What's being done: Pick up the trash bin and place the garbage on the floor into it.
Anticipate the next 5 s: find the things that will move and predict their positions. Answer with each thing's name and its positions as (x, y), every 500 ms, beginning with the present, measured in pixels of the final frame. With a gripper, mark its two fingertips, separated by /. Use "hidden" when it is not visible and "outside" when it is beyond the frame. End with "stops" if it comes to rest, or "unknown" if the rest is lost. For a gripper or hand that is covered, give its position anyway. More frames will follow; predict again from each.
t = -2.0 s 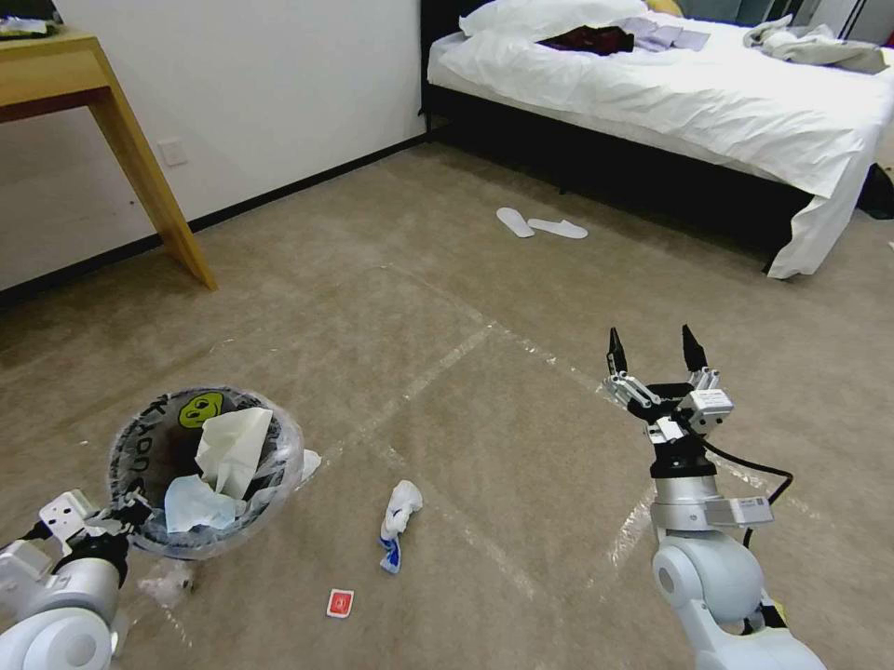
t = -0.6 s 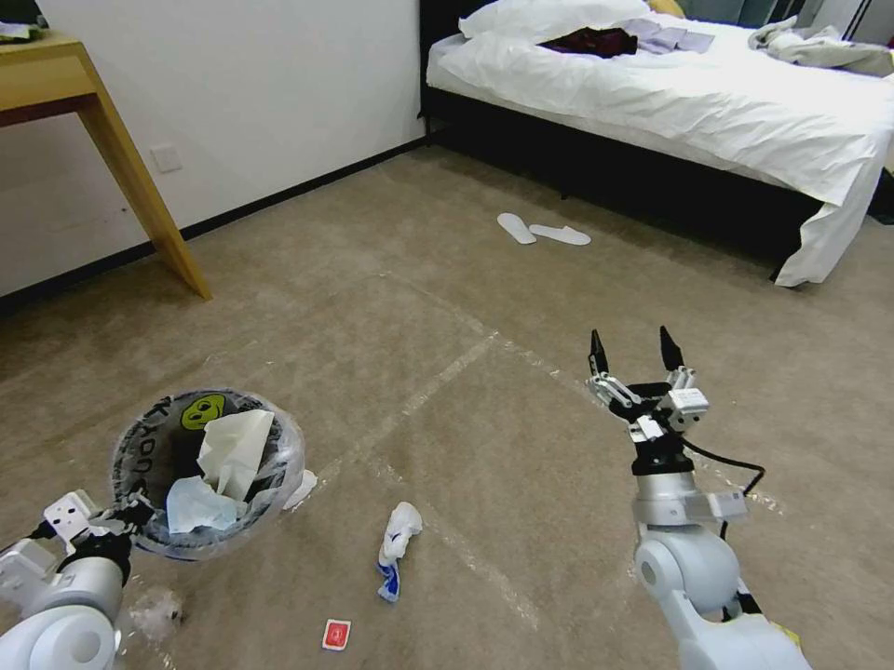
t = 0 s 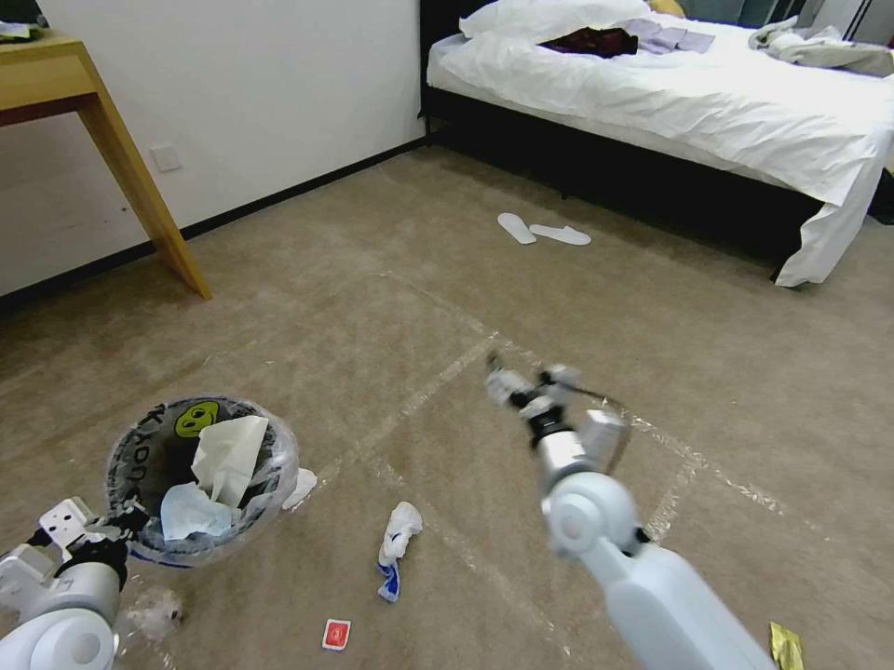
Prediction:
trash bin with plastic liner: (204, 482) (197, 491) (190, 497) (187, 498) (189, 493) (190, 491) (193, 490) (197, 491) (208, 493) (215, 494) (217, 494)
crumpled white and blue plastic bag: (397, 549) (397, 549) (397, 549) (397, 549) (398, 546) (400, 544) (404, 540) (405, 532) (407, 384) (347, 315) (233, 348)
robot's left gripper: (136, 492)/(137, 491) (130, 503)/(130, 503) (124, 510)/(124, 510) (122, 512)/(123, 512) (121, 507)/(121, 506) (121, 505)/(122, 505) (125, 504)/(126, 504) (128, 505)/(128, 505) (134, 507)/(134, 506) (151, 507)/(152, 506) (150, 505)/(150, 504)
robot's right gripper: (543, 366)/(496, 351) (449, 515)/(400, 504) (443, 566)/(394, 558) (425, 569)/(379, 562) (434, 552)/(391, 548) (427, 557)/(397, 555) (409, 552)/(405, 551) (404, 542)/(404, 542) (434, 484)/(434, 484) (340, 269)/(340, 269) (240, 406)/(239, 406)

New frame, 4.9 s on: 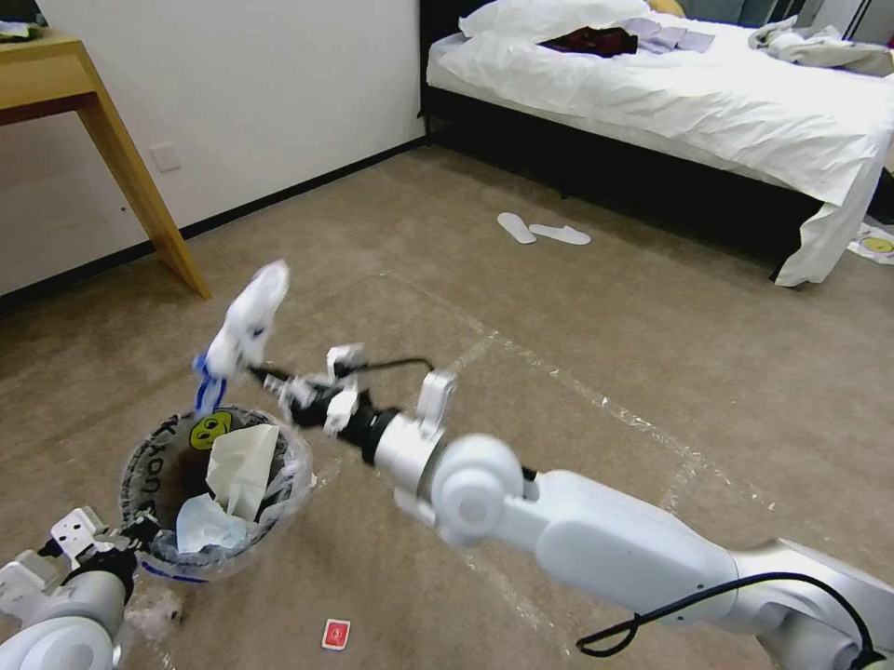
crumpled white and blue plastic bag: (242, 332) (198, 409) (169, 452) (196, 450) (205, 448) (197, 444) (190, 450) (186, 488) (189, 490) stops
robot's right gripper: (253, 375)/(253, 376) (214, 452)/(214, 452) (201, 478)/(200, 478) (225, 477)/(224, 478) (230, 464)/(230, 464) (230, 459)/(221, 468) (247, 442)/(207, 480) (253, 426)/(197, 476) (268, 336)/(198, 368) (445, 269)/(389, 277) (593, 243)/(535, 239)

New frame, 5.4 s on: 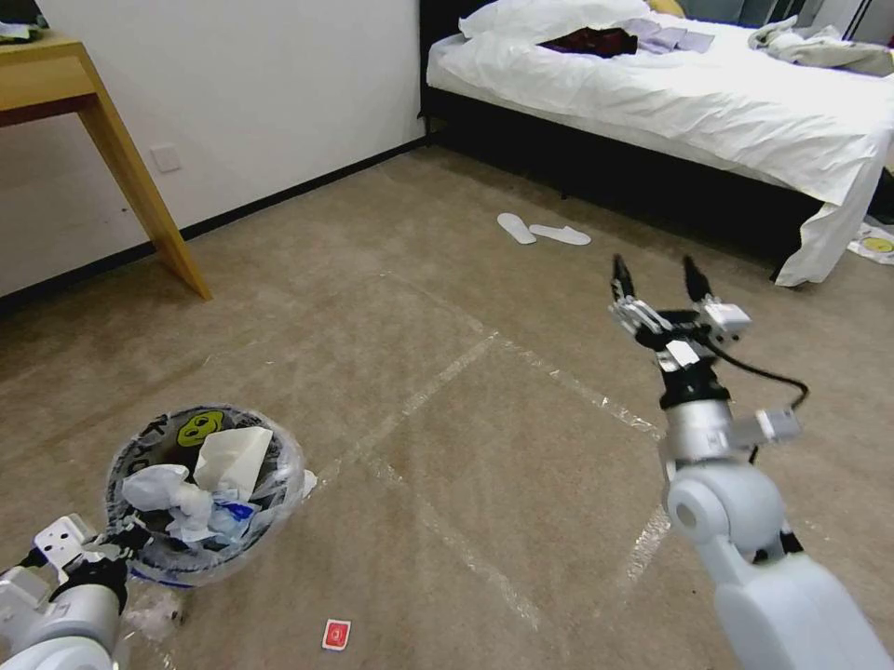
trash bin with plastic liner: (205, 496) (201, 489) (196, 477) (198, 479) (202, 479) (201, 481) (198, 485) stops
crumpled white and blue plastic bag: (182, 497) (177, 490) (169, 480) (173, 481) (179, 482) (179, 484) (174, 488) stops
robot's left gripper: (135, 507)/(136, 506) (131, 498)/(132, 498) (124, 490)/(124, 490) (127, 490)/(128, 490) (132, 491)/(133, 490) (132, 492)/(133, 491) (126, 498)/(127, 497) stops
robot's right gripper: (695, 265)/(626, 262) (773, 315)/(697, 302) (729, 352)/(650, 344) (701, 378)/(621, 375) (709, 378)/(628, 375) (709, 369)/(630, 365) (707, 370)/(628, 367) (706, 375)/(627, 372) (704, 378)/(625, 375) (700, 378)/(622, 376) (690, 378)/(614, 377)

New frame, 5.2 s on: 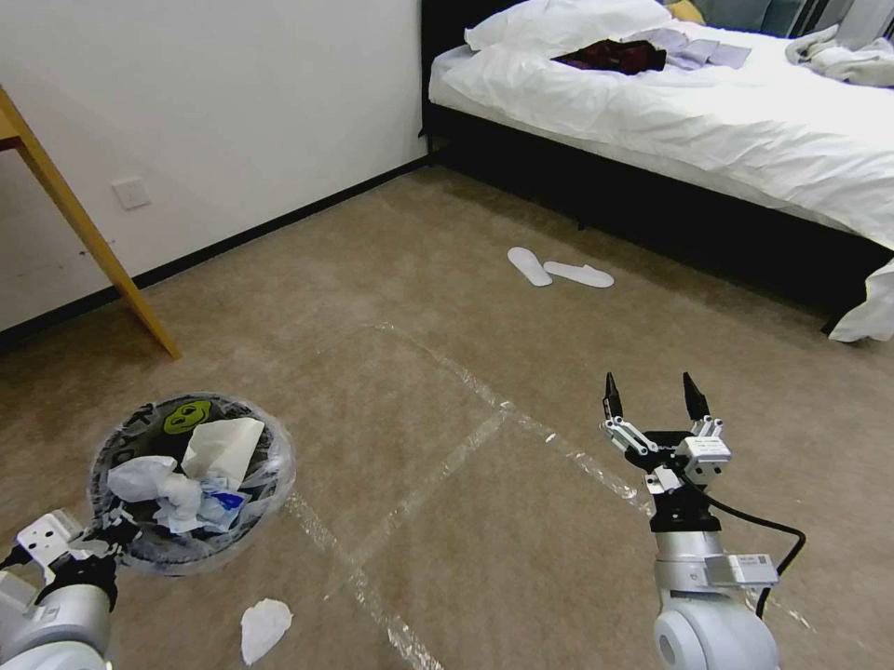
robot's right gripper: (688, 379)/(611, 378) (680, 380)/(605, 380) (676, 382)/(602, 382) (675, 385)/(600, 385) (674, 385)/(599, 386) (670, 385)/(595, 386) (666, 386)/(591, 388) (662, 389)/(588, 391) (659, 391)/(586, 393) (652, 396)/(580, 399) (655, 404)/(585, 405)

